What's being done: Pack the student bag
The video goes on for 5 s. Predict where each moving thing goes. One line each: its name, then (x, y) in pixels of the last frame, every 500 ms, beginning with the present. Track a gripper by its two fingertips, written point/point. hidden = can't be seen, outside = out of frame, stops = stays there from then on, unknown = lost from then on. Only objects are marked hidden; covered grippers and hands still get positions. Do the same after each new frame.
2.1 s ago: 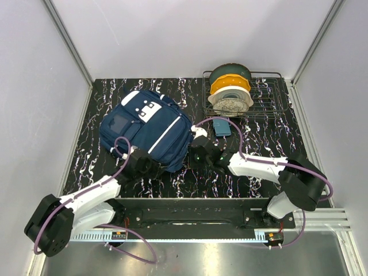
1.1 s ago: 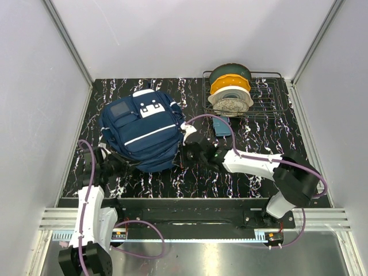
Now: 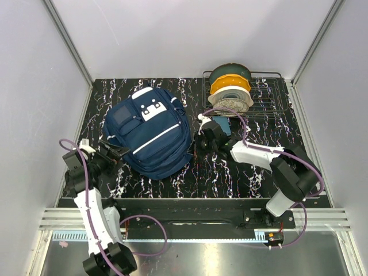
navy blue backpack: (148, 133) (148, 133) (148, 134) (148, 134) (147, 134) (147, 135) (144, 137) (140, 141) (138, 143) (140, 141) (147, 137)
left gripper: (130, 150)/(122, 163) (149, 155)/(141, 170) (172, 156)/(164, 171) (171, 156)/(165, 169) (166, 160)/(162, 169) (160, 165)/(158, 169) (146, 167)/(145, 169) (128, 170)/(127, 172) (121, 171)/(121, 173) (129, 167)/(128, 170) (145, 165)/(144, 168)
right gripper: (193, 151)/(194, 154) (189, 152)/(190, 155) (187, 154)/(189, 157) (184, 159)/(185, 161) (179, 164)/(181, 166) (175, 169)/(176, 171) (173, 167)/(174, 169) (173, 163)/(174, 165) (174, 158)/(176, 161) (181, 152)/(183, 157) (203, 136)/(200, 147)

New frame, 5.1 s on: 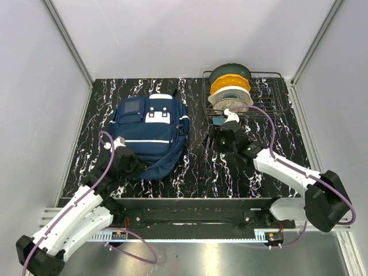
navy blue backpack: (148, 136) (156, 143) (161, 147) (161, 147) (161, 147) (161, 147) (161, 148) (161, 148) (161, 148) (162, 148) (164, 147)
left gripper: (148, 165)/(147, 167) (154, 160)/(163, 173) (154, 153)/(169, 174) (141, 144)/(155, 164) (130, 141)/(145, 160) (130, 143)/(146, 162) (130, 142)/(147, 161) (131, 143)/(148, 160) (131, 144)/(148, 161) (134, 145)/(150, 162) (134, 144)/(151, 162)
right gripper: (208, 133)/(204, 145) (207, 135)/(203, 147) (203, 137)/(198, 148) (194, 142)/(189, 152) (192, 153)/(190, 159) (189, 156)/(188, 159) (187, 156)/(187, 158) (186, 157)/(186, 159) (184, 158)/(184, 160) (177, 164)/(178, 166) (170, 169)/(171, 171)

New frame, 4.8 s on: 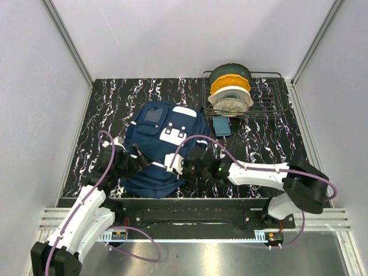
navy blue backpack: (164, 148) (164, 145) (166, 141) (167, 141) (167, 141) (167, 141) (167, 141) (166, 141) (166, 141) (171, 147) (178, 156)
small teal wallet: (221, 126) (221, 126) (221, 126) (221, 126) (221, 126) (221, 126) (221, 126) (221, 126) (221, 126) (224, 127) (229, 127)
left gripper: (135, 144)/(152, 162) (132, 144)/(147, 159) (129, 148)/(137, 157) (134, 161)/(141, 169) (138, 168)/(140, 171) (139, 168)/(140, 170) (139, 167)/(140, 170) (139, 167)/(139, 169) (138, 167)/(139, 169) (138, 165)/(138, 168) (139, 163)/(139, 165)
right gripper: (171, 170)/(172, 172) (173, 165)/(174, 167) (187, 157)/(187, 160) (189, 155)/(190, 157) (190, 154)/(191, 156) (185, 156)/(186, 158) (180, 159)/(181, 162) (178, 160)/(179, 162) (180, 160)/(180, 163) (180, 170)/(181, 172) (178, 186)/(179, 188)

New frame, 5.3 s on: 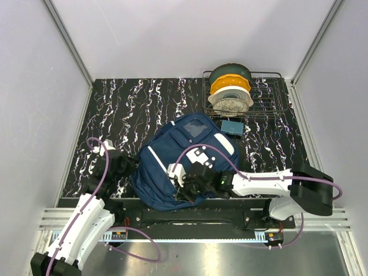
navy blue backpack: (183, 162) (167, 157) (151, 151) (146, 147) stops
left gripper: (139, 161)/(139, 163) (127, 165)/(127, 168) (118, 170)/(118, 172) (120, 166)/(125, 171) (113, 148)/(133, 163) (115, 139)/(137, 153) (131, 139)/(151, 154) (146, 143)/(159, 162) (155, 150)/(163, 167) (164, 155)/(167, 171) (171, 155)/(167, 170)
right gripper: (177, 197)/(178, 199) (166, 186)/(168, 188) (158, 174)/(160, 175) (158, 164)/(159, 167) (163, 156)/(161, 164) (176, 135)/(167, 153) (182, 122)/(171, 140) (175, 125)/(165, 143) (173, 131)/(165, 143) (171, 136)/(166, 143) (168, 141)/(166, 143)

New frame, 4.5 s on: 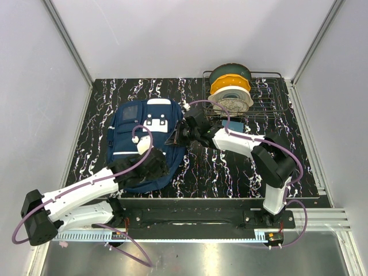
navy blue backpack: (147, 144) (147, 144) (147, 144) (148, 144) (153, 142) (158, 139) (160, 138) (160, 138) (161, 136) stops
left gripper: (164, 155)/(167, 171) (171, 155)/(167, 170) (172, 160)/(168, 169) (170, 163)/(167, 168) (156, 164)/(154, 168) (152, 165)/(149, 168) (158, 166)/(156, 168) (160, 167)/(158, 169) (152, 163)/(150, 166) (151, 159)/(148, 163) (163, 152)/(158, 163)
right gripper: (171, 136)/(166, 143) (168, 141)/(166, 143) (169, 141)/(167, 143) (169, 140)/(168, 142) (174, 132)/(173, 135) (182, 136)/(181, 138) (185, 145)/(184, 147) (185, 144)/(183, 146) (185, 140)/(183, 142) stops

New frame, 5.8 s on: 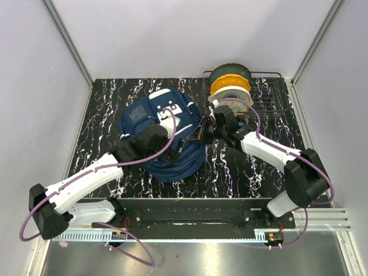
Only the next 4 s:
left gripper: (183, 141)/(175, 163) (191, 138)/(184, 152) (193, 138)/(190, 142) (183, 131)/(181, 134) (170, 126)/(168, 129) (167, 127)/(165, 130) (165, 128)/(164, 131) stops
right gripper: (188, 137)/(186, 139) (190, 137)/(189, 139) (191, 136)/(189, 139) (216, 121)/(210, 133) (237, 127)/(231, 134) (236, 129)/(230, 134) (235, 128)/(232, 131) (234, 131)/(232, 133) (235, 133)/(233, 135)

